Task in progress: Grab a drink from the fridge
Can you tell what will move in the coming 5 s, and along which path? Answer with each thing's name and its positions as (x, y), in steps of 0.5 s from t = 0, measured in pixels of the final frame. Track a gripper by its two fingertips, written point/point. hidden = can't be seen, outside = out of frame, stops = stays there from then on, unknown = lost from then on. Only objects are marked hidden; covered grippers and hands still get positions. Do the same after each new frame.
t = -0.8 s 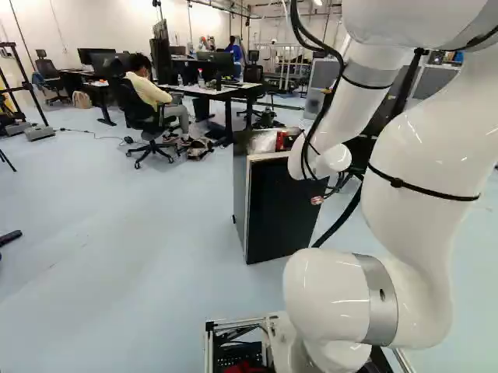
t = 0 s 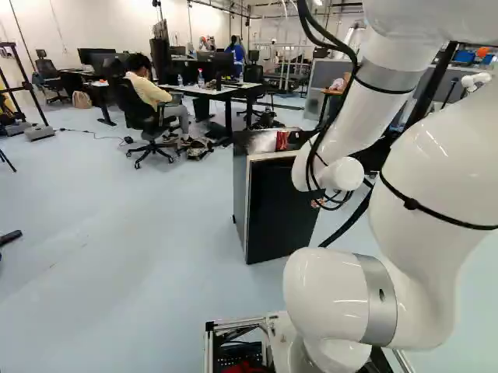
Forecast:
red soda can: (282, 139) (282, 139) (282, 139) (282, 139) (282, 139) (282, 139) (282, 139) (283, 137) (284, 131) stops
robot's right gripper: (278, 167)/(309, 166) (277, 154)/(307, 154) (274, 143)/(303, 142) (271, 136)/(299, 135) (269, 134)/(296, 133) (269, 135)/(294, 134) (270, 134)/(292, 134) (276, 133)/(285, 132) (276, 126)/(286, 125) stops

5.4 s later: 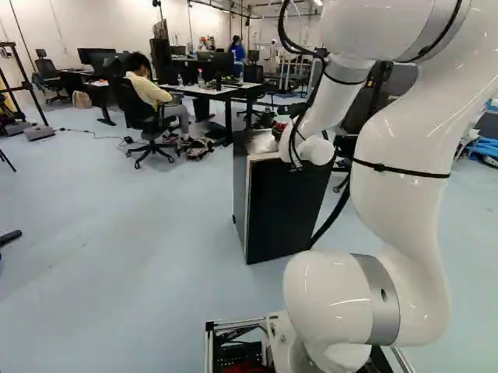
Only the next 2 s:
red soda can: (281, 131) (278, 136) (274, 148) (274, 161) (275, 169)
robot's right gripper: (274, 126)/(284, 125) (270, 131)/(281, 131) (267, 143)/(279, 143) (266, 156)/(279, 155) (267, 164)/(280, 163)

